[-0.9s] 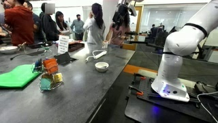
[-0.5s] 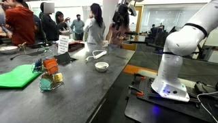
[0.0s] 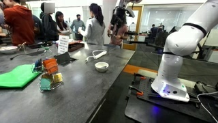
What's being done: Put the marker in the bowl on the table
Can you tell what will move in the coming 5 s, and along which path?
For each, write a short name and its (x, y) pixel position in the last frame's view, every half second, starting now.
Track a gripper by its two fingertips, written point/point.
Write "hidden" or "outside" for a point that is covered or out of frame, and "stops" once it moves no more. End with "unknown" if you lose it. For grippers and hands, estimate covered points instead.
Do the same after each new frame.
gripper: (116, 32)/(112, 30) (117, 45)/(111, 46) (117, 46)/(110, 47) (115, 48)/(107, 50) (109, 55)/(102, 56) (109, 62)/(102, 64) (106, 62)/(100, 63) (105, 66)/(100, 67) (105, 67)/(101, 68) (104, 68)/(103, 68) (104, 67)/(103, 67)

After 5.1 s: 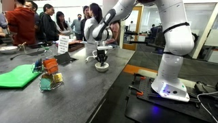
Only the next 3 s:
blue marker: (102, 66) (100, 63) (96, 69) (96, 76) (96, 79) stops
gripper: (103, 66)/(102, 66) (100, 62)/(99, 63) (96, 69)/(95, 69) (96, 76)/(95, 76) (98, 76)/(93, 78) (103, 65)/(95, 69) (103, 56)/(96, 60)

